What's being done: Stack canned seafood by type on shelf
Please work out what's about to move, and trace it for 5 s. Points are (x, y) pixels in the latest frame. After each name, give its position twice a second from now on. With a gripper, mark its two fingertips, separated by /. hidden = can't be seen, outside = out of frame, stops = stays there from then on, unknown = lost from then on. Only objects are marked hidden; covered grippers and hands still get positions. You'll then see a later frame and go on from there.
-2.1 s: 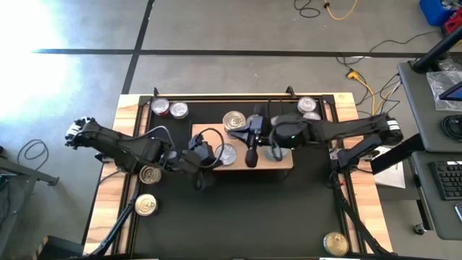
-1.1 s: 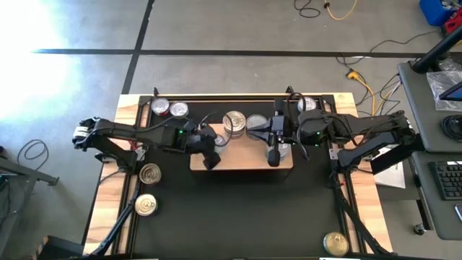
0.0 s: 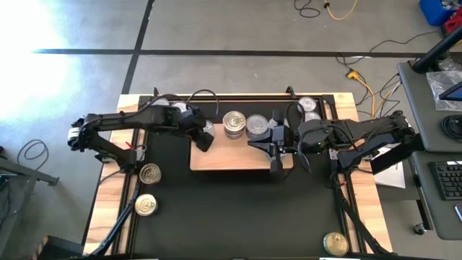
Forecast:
left gripper: (211, 125)/(209, 129) (213, 124)/(211, 127) (215, 123)/(214, 126) (217, 124)/(215, 127) (217, 128)/(215, 131) (217, 131)/(215, 134) (220, 131)/(218, 134) (217, 129)/(215, 133) (208, 128)/(206, 131) (193, 159)/(191, 162) (189, 183)/(188, 185)
right gripper: (247, 142)/(247, 144) (247, 143)/(247, 145) (248, 143)/(248, 146) (248, 145)/(248, 147) (248, 148)/(248, 150) (247, 155)/(247, 157) (246, 171)/(246, 173) (249, 176)/(249, 178) (250, 183)/(250, 185) (269, 202)/(269, 215) (297, 217)/(298, 237)

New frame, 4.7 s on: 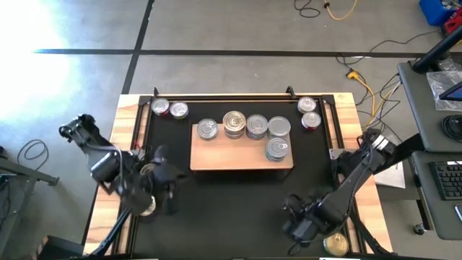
dark gold can: (336, 244) (336, 244) (330, 242) (301, 234) (273, 225) (255, 220) (253, 220) (252, 220) (250, 220) (247, 220) (244, 220)
left gripper: (187, 175)/(186, 178) (190, 188)/(189, 190) (192, 200)/(192, 202) (191, 208)/(190, 210) (189, 216)/(188, 218) (192, 223)/(191, 226) (203, 229)/(202, 232) (214, 235)/(212, 238) (220, 226)/(222, 236) (227, 216)/(231, 234) (233, 211)/(238, 233)
right gripper: (284, 208)/(283, 228) (307, 223)/(308, 242) (320, 234)/(323, 252) (297, 224)/(298, 244) (273, 214)/(273, 235) (258, 209)/(257, 230) (257, 209)/(257, 230) (255, 209)/(256, 230) (251, 208)/(253, 231) (247, 208)/(250, 231) (244, 208)/(248, 231)

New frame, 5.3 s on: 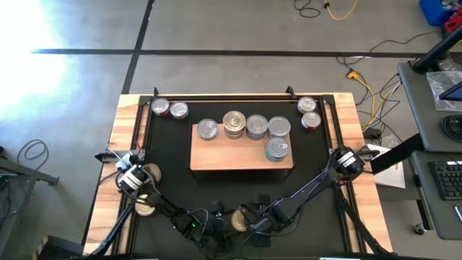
dark gold can: (243, 220) (244, 220) (244, 218) (237, 209) (216, 177) (194, 144) (200, 128) (205, 116) (207, 121) (207, 124) (208, 126)
left gripper: (237, 210)/(241, 232) (242, 209)/(244, 231) (245, 207)/(245, 229) (236, 199)/(237, 222) (214, 166)/(218, 189) (192, 132)/(199, 156) (198, 117)/(202, 140) (204, 106)/(205, 127) (207, 111)/(206, 132) (209, 116)/(207, 137) (212, 117)/(209, 137)
right gripper: (242, 209)/(246, 231) (243, 208)/(247, 231) (244, 206)/(249, 229) (244, 199)/(250, 223) (237, 186)/(240, 199) (230, 172)/(230, 175) (224, 139)/(225, 142) (217, 113)/(217, 115) (205, 112)/(206, 115) (204, 118)/(205, 120) (202, 121)/(204, 123)

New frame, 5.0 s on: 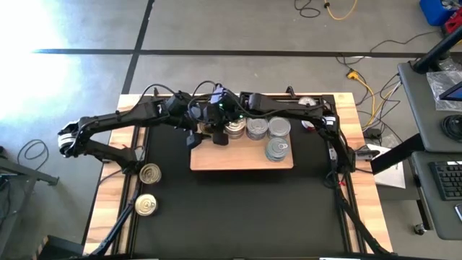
left gripper: (212, 117)/(209, 137) (211, 116)/(208, 137) (206, 113)/(204, 136) (198, 115)/(201, 136) (185, 131)/(191, 148) (175, 159)/(171, 182) (156, 185)/(157, 207) (152, 192)/(151, 215) stops
right gripper: (202, 121)/(204, 123) (202, 121)/(203, 123) (201, 121)/(203, 123) (199, 118)/(200, 120) (197, 116)/(199, 118) (204, 139)/(204, 142) (207, 165)/(207, 167) (208, 169)/(208, 171) (231, 208)/(231, 210) (241, 243)/(241, 246) (233, 245)/(233, 247)

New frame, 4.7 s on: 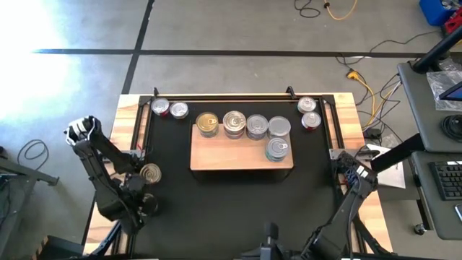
pale gold pull-tab can: (147, 204) (149, 202) (171, 207) (172, 206) (178, 208) (184, 211) (190, 214) (196, 217) (203, 220) (208, 223) (208, 223)
left gripper: (152, 194)/(149, 216) (153, 191)/(154, 213) (167, 196)/(167, 217) (167, 196)/(171, 217) (171, 198)/(175, 217) (176, 202)/(178, 218) (181, 205)/(181, 218) (186, 211)/(186, 222) (191, 216)/(190, 228) (194, 222)/(194, 232) (192, 225)/(192, 234)
right gripper: (240, 253)/(240, 256) (229, 239)/(229, 241) (230, 238)/(230, 240) (228, 233)/(228, 236) (226, 233)/(226, 235) (223, 233)/(223, 236) (221, 234)/(221, 236) (225, 233)/(225, 237) (231, 232)/(231, 239) stops

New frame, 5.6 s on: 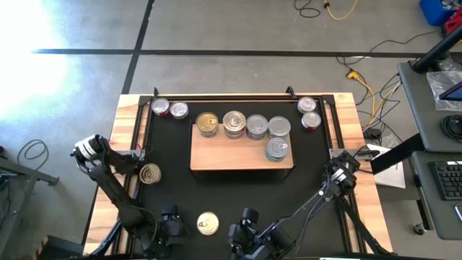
pale gold pull-tab can: (208, 223) (208, 223) (208, 223) (208, 223) (211, 222) (213, 222) (215, 224) (220, 229) (221, 234) (216, 229) (211, 220)
left gripper: (188, 229)/(189, 236) (193, 223)/(193, 235) (198, 218)/(197, 235) (203, 213)/(201, 234) (205, 214)/(203, 233) (208, 214)/(206, 233) (215, 213)/(210, 235) (222, 218)/(216, 239) (226, 223)/(218, 245) (218, 217)/(213, 241) (209, 207)/(206, 233)
right gripper: (230, 227)/(230, 241) (226, 222)/(225, 238) (222, 217)/(221, 236) (219, 214)/(219, 234) (223, 218)/(221, 236) (224, 219)/(222, 236) (222, 217)/(221, 236) (224, 218)/(223, 238) (228, 222)/(226, 243) (226, 216)/(225, 238) (222, 206)/(222, 228)

